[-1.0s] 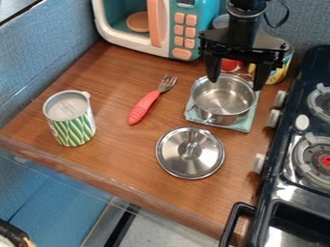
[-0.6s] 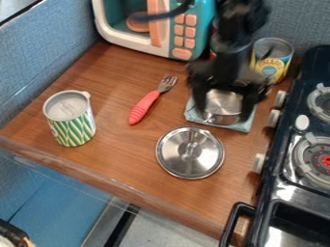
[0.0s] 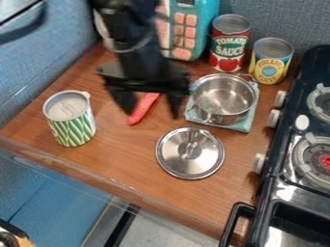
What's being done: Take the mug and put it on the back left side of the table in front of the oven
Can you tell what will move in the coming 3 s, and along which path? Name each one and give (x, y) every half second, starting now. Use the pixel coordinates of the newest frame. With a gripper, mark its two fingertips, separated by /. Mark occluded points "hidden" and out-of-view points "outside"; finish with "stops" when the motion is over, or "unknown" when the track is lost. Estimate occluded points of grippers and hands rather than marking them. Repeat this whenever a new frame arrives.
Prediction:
green and white patterned mug: (70, 119) (70, 119) (70, 119) (72, 117) (81, 103) (91, 79) (95, 71)
black robot gripper: (128, 114)/(175, 118) (66, 113)/(107, 121) (20, 141)/(55, 152) (23, 144)/(59, 152) (49, 114)/(83, 122) (64, 91)/(94, 98) (68, 87)/(98, 93)

